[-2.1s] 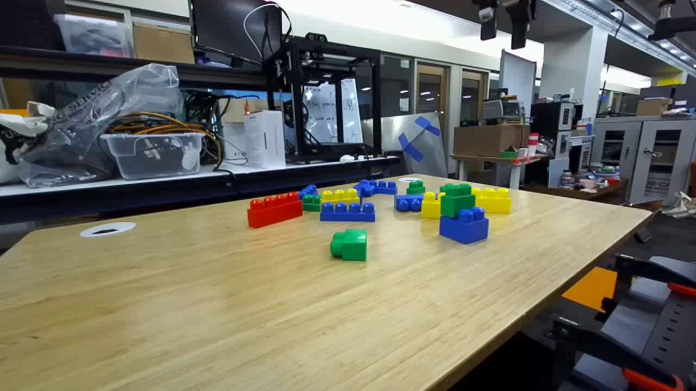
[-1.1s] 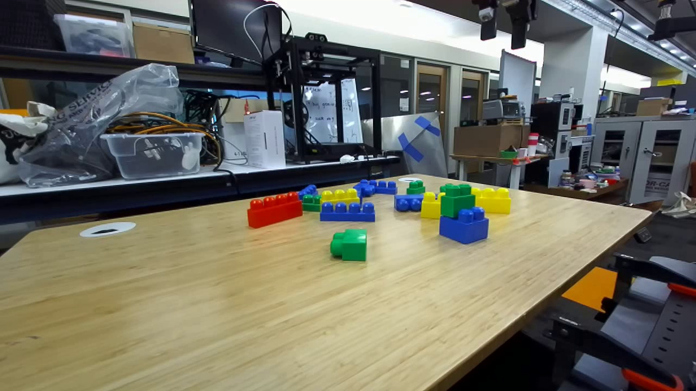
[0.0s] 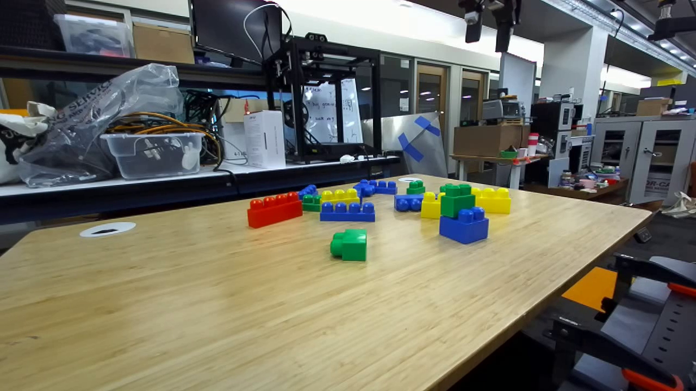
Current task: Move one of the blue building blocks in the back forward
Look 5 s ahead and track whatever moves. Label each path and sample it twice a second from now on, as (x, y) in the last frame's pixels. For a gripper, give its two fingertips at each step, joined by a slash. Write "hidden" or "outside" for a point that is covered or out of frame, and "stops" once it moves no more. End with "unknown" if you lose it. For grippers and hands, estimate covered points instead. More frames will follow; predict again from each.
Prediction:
gripper: (498, 51)/(473, 43) (474, 67)/(452, 60) (451, 76)/(432, 70) (409, 73)/(381, 67) (368, 85)/(331, 78) (362, 114)/(328, 109) (365, 137)/(333, 134) (368, 151)/(338, 150) (374, 161)/(343, 161) stops

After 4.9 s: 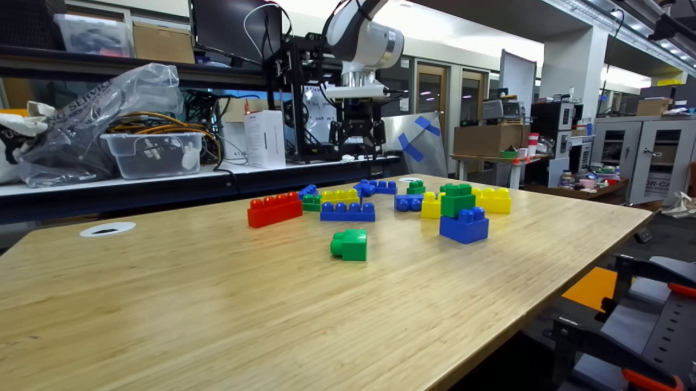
long blue building block: (361, 189) (361, 189) (361, 189) (361, 189) (361, 189) (360, 189) (357, 188) (353, 174) (372, 168) (399, 167) (422, 161)
gripper: (374, 161)/(342, 160) (373, 170)/(343, 170) (372, 180)/(343, 182) (373, 186)/(344, 190) (373, 189)/(345, 193) (371, 193)/(349, 197) (367, 195)/(354, 197) (360, 175)/(347, 176) (377, 164)/(363, 166) (403, 165)/(389, 167) (423, 160)/(408, 162)

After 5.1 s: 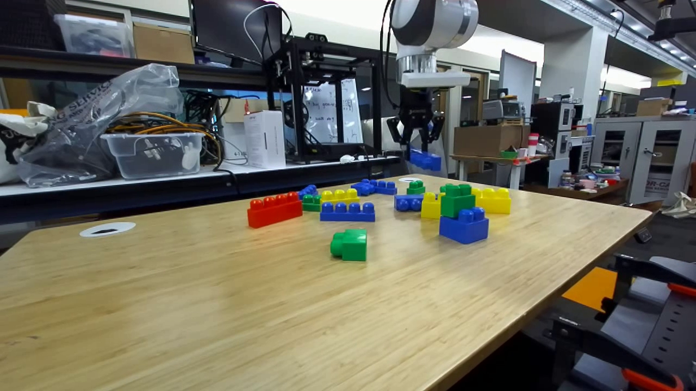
long blue building block: (425, 160) (405, 147) (407, 143) (405, 146) (400, 149) (400, 163) (409, 185) (399, 190) (384, 185) (380, 185) (377, 185)
gripper: (423, 158)/(408, 160) (399, 148)/(385, 144) (403, 148)/(391, 140) (402, 154)/(391, 143) (395, 161)/(383, 150) (394, 174)/(382, 165) (405, 194)/(392, 186) (399, 204)/(384, 195) (378, 192)/(362, 181) stops

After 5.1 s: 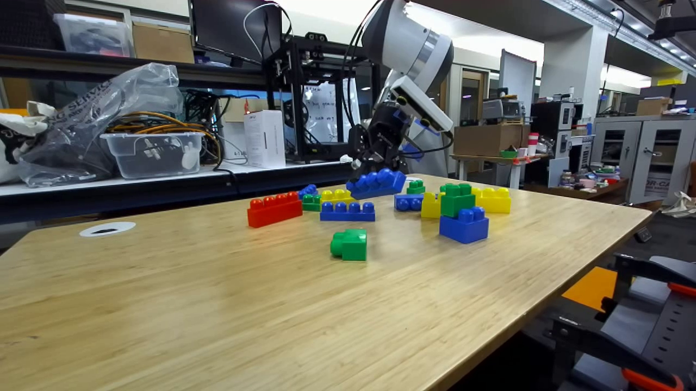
long blue building block: (376, 185) (380, 187) (383, 190) (386, 193) (385, 201) (384, 208) (382, 214) (380, 221) (381, 221) (384, 218) (386, 215)
gripper: (373, 195)/(358, 184) (373, 191)/(362, 176) (381, 194)/(374, 177) (377, 203)/(370, 187) (376, 206)/(368, 191) (377, 221)/(369, 207) (374, 223)/(366, 210) (373, 228)/(365, 216) (370, 229)/(362, 217) (371, 225)/(367, 212) (379, 219)/(378, 204)

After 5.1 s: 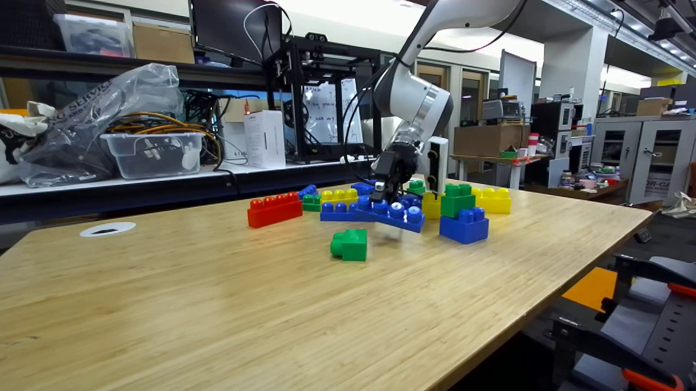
long blue building block: (387, 214) (385, 216) (382, 219) (377, 226) stops
gripper: (379, 219)/(378, 204) (378, 220)/(377, 205) (372, 226)/(369, 212) (364, 234)/(359, 222) (363, 235)/(357, 223) (363, 235)/(350, 208) (367, 228)/(350, 205) (371, 224)/(350, 206) (374, 214)/(348, 199) (383, 198)/(354, 183) (394, 191)/(364, 181)

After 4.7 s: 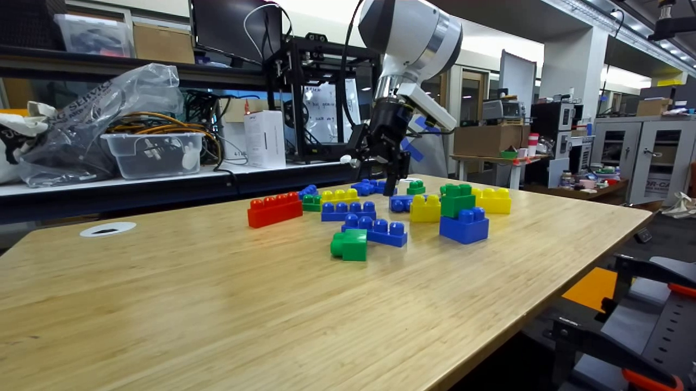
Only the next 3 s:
gripper: (387, 195)/(357, 182) (397, 188)/(367, 179) (412, 172)/(383, 162) (426, 155)/(397, 147) (434, 142)/(403, 137) (437, 133)/(406, 128) (437, 134)/(406, 129)

